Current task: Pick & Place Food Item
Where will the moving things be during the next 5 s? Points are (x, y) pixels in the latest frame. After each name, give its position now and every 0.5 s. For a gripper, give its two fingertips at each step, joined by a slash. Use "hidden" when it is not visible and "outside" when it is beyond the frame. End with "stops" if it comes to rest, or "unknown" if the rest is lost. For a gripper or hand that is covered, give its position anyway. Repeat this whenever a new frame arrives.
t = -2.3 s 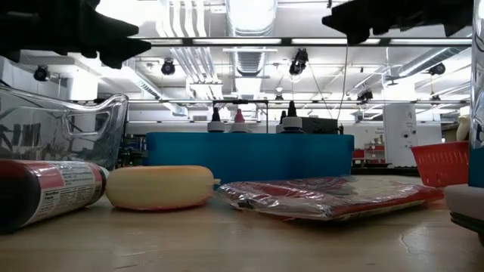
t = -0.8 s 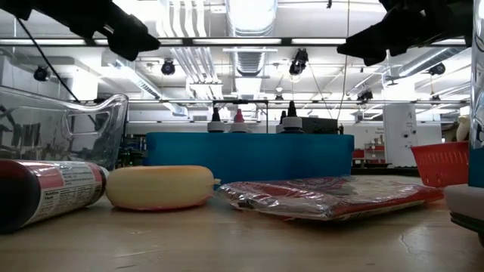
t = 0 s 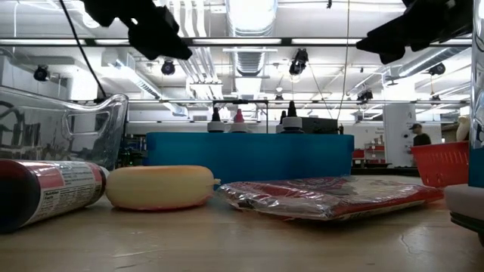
round wrapped cheese: (160, 188) (160, 188) (160, 188) (160, 188) (160, 188) (160, 188) (161, 186) (163, 182) (172, 160) (194, 112) (236, 37)
robot's left gripper: (188, 58)/(159, 27) (194, 89)/(174, 62) (206, 99)/(199, 71) (196, 119)/(188, 93) (174, 149)/(161, 129) (162, 178)/(145, 172) (165, 197)/(155, 204) (166, 195)/(166, 196) (184, 167)/(184, 167) (200, 125)/(200, 125) (247, 42)/(247, 42)
robot's right gripper: (367, 37)/(357, 45) (372, 39)/(361, 48) (375, 25)/(364, 35) (377, 28)/(365, 38) (377, 28)/(365, 38) (377, 27)/(365, 37) (376, 27)/(364, 37) (376, 27)/(364, 37) (376, 27)/(364, 37) (377, 27)/(365, 37) (371, 15)/(357, 25)

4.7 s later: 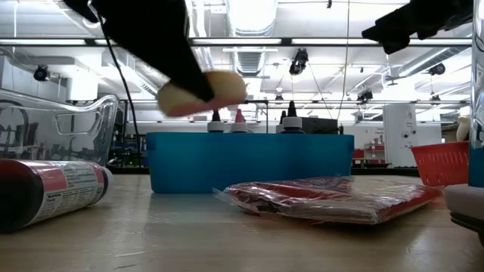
round wrapped cheese: (202, 94) (254, 9) hidden hidden hidden (315, 11) (315, 16) (316, 18) (319, 15) (322, 17) (339, 31)
robot's left gripper: (209, 100)/(209, 100) (264, 4)/(264, 4) outside outside outside outside (312, 0)/(312, 0) (312, 4)/(312, 4) (314, 6)/(312, 4) outside (278, 24)/(272, 17)
robot's right gripper: (376, 26)/(364, 35) (365, 16)/(351, 25) outside/(356, 4) outside/(341, 2) outside/(334, 5) (342, 7)/(326, 16) (329, 9)/(314, 18) (323, 8)/(316, 13) (325, 5)/(324, 5) (325, 8)/(325, 8) (338, 22)/(338, 22)

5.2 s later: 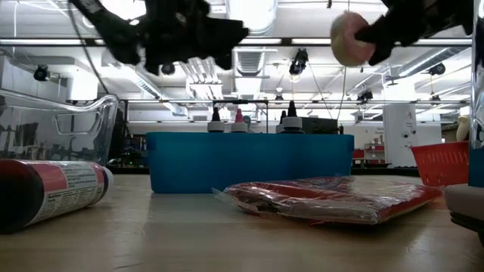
round wrapped cheese: (352, 39) (383, 68) (414, 96) (443, 113) (458, 125) (460, 132) (456, 133) (452, 136) (452, 138) stops
robot's left gripper: (254, 30)/(248, 23) (199, 41)/(193, 34) (195, 47)/(190, 41) (195, 47)/(190, 41) (195, 47)/(190, 41) (195, 47)/(190, 41) (195, 47)/(190, 42) (195, 47)/(190, 42) (195, 47)/(190, 42) (195, 46)/(190, 42) (173, 68)/(165, 64)
robot's right gripper: (353, 38)/(353, 38) (379, 82)/(379, 82) (406, 87)/(406, 87) (448, 107)/(448, 107) (475, 121)/(475, 121) (477, 130)/(477, 131) (476, 126)/(470, 132) (467, 126)/(460, 135) (441, 120)/(438, 127) (363, 70)/(361, 77) (314, 13)/(310, 23)

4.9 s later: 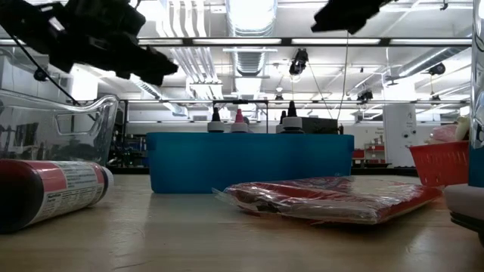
squeeze bottle with pink label: (51, 193) (51, 193) (51, 193) (51, 193) (51, 193) (51, 193) (50, 193) (47, 191) (70, 176) (128, 146) (183, 90)
clear plastic bin: (51, 142) (51, 142) (51, 142) (51, 142) (50, 142) (41, 143) (38, 143) (41, 144) (44, 144) (50, 145) (53, 145)
robot's left gripper: (179, 68)/(172, 64) (152, 42)/(136, 40) (140, 40)/(110, 43) (125, 60)/(56, 66) (114, 125)/(31, 131) (103, 159)/(20, 166) (101, 184)/(16, 191) (107, 191)/(40, 199) (102, 188)/(67, 193) (174, 140)/(150, 148) (187, 120)/(166, 128)
robot's right gripper: (317, 22)/(314, 32) outside/(309, 7) outside outside stops

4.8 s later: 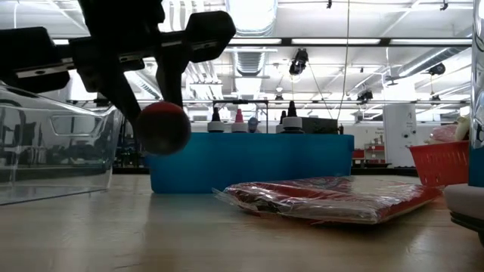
squeeze bottle with pink label: (163, 128) (210, 49) (242, 41) (260, 47) (264, 50) (266, 51) (266, 51) (267, 51) (267, 51) (274, 60) (275, 58)
robot's left gripper: (178, 134)/(155, 142) (212, 57)/(197, 64) (235, 53)/(229, 58) (255, 57)/(254, 61) (261, 57)/(261, 60) (264, 54)/(263, 57) (263, 55)/(263, 58) (264, 57)/(263, 60) (264, 57)/(264, 60) (270, 67)/(270, 70) (272, 63)/(271, 67)
robot's right gripper: outside outside outside (310, 13)/(307, 18) (301, 26)/(298, 32) (289, 23)/(286, 29) (281, 29)/(279, 32) (288, 33)/(287, 35) (282, 43)/(281, 44) stops

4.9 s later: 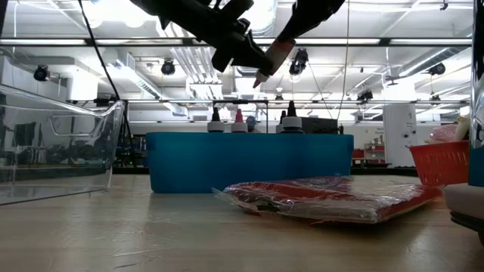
robot's left gripper: (272, 63)/(271, 67) (273, 61)/(272, 64) (273, 60)/(273, 63) (269, 56)/(268, 60) (242, 32)/(239, 34) outside outside outside outside outside outside
robot's right gripper: (281, 40)/(279, 43) (283, 45)/(282, 46) (282, 44)/(282, 45) (280, 40)/(280, 41) (274, 35)/(275, 36) outside outside outside outside stops

